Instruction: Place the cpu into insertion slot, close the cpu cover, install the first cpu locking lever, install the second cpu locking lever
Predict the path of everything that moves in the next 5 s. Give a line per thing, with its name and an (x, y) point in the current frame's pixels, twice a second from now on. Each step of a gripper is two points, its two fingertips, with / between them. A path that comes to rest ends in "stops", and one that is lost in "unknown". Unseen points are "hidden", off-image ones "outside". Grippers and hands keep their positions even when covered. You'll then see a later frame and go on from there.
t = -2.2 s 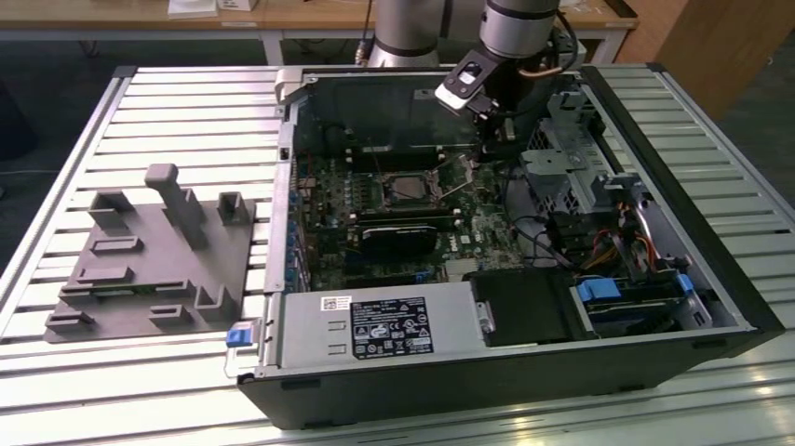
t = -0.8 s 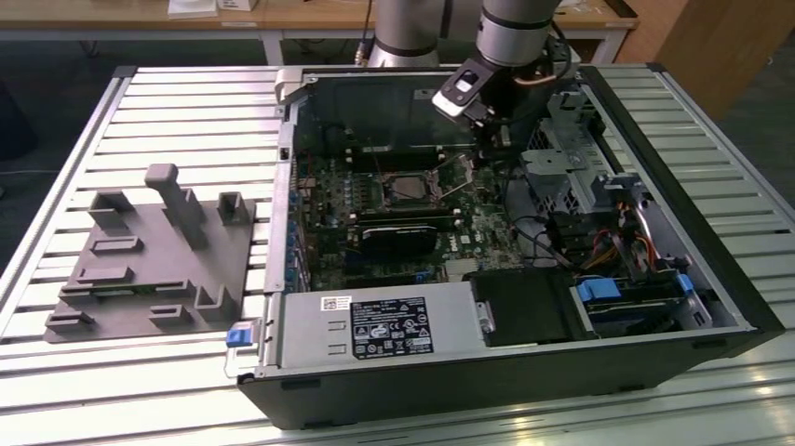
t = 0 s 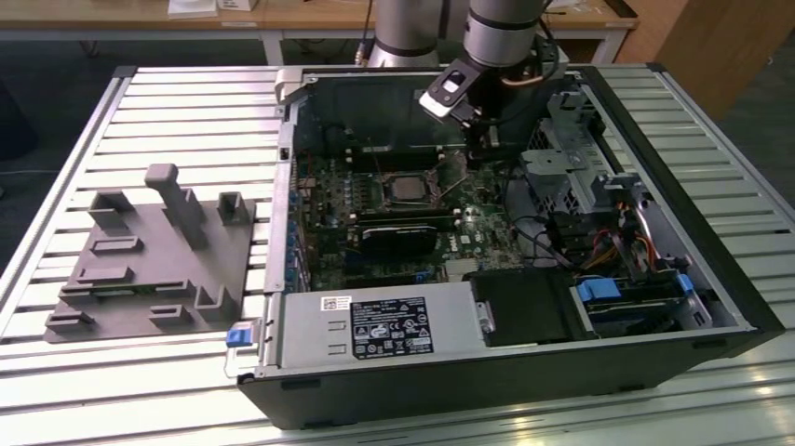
metal CPU socket cover: (451, 173) (445, 173) (439, 172) (432, 173) (419, 181) (409, 188) stops
gripper: (468, 172)/(468, 172) (462, 171)/(462, 171) (453, 171)/(453, 171) (444, 172)/(444, 171) (440, 172)/(440, 172) (438, 173)/(438, 173) (429, 175)/(429, 175) (424, 176)/(424, 175) (420, 176)/(420, 176) (414, 176)/(414, 176) (408, 177)/(408, 177)

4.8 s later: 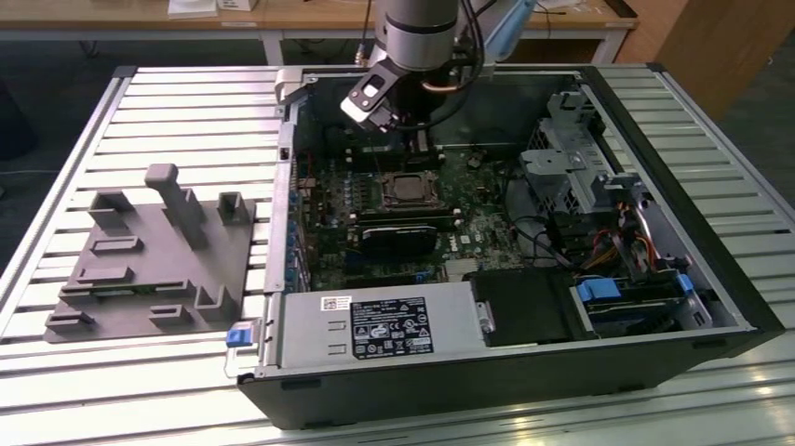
gripper: (411, 177)/(411, 176) (405, 177)/(405, 177) (402, 177)/(402, 177) (401, 177)/(401, 177) (401, 177)/(401, 177) (402, 171)/(402, 171) (403, 161)/(403, 160) stops

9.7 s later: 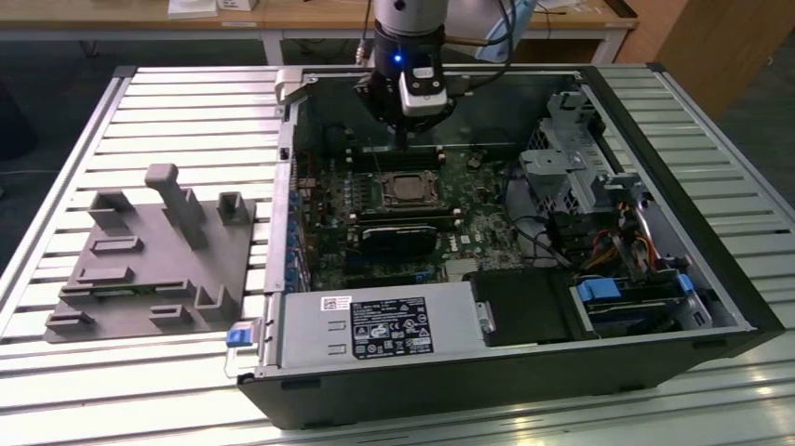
gripper: (401, 155)/(401, 155) (401, 155)/(401, 155) (401, 155)/(400, 155) (400, 155)/(400, 155) (400, 155)/(400, 155) (400, 155)/(399, 155) (393, 155)/(393, 155) (379, 157)/(379, 157) (373, 157)/(372, 157) (367, 159)/(366, 159) (363, 158)/(363, 158)

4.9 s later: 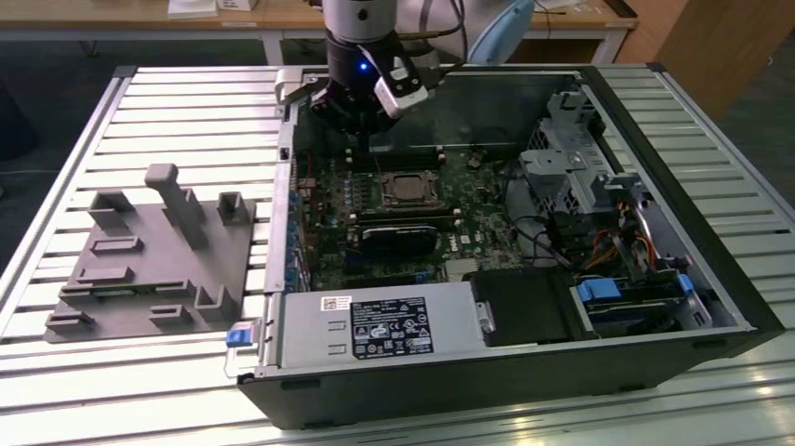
metal CPU locking lever: (376, 161) (376, 161) (377, 161) (379, 160) (389, 161) (401, 164) stops
gripper: (364, 159)/(363, 159) (363, 156)/(363, 156) (363, 154)/(363, 154) (370, 154)/(369, 154) (383, 153)/(382, 153) (389, 152)/(389, 152) (389, 150)/(388, 150) (390, 153)/(390, 153) (398, 156)/(397, 156) (401, 159)/(401, 159) (404, 162)/(403, 162)

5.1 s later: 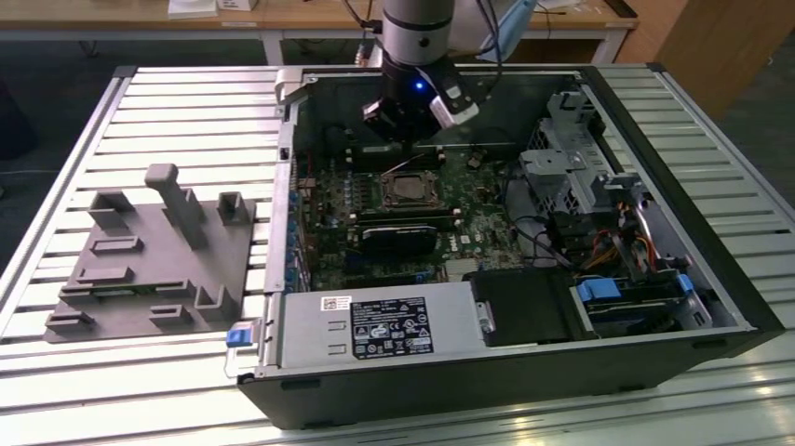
gripper: (404, 162)/(404, 162) (406, 162)/(406, 162) (409, 162)/(408, 162) (411, 163)/(411, 163) (413, 164)/(412, 164) (413, 166)/(413, 166) (414, 169)/(414, 169) stops

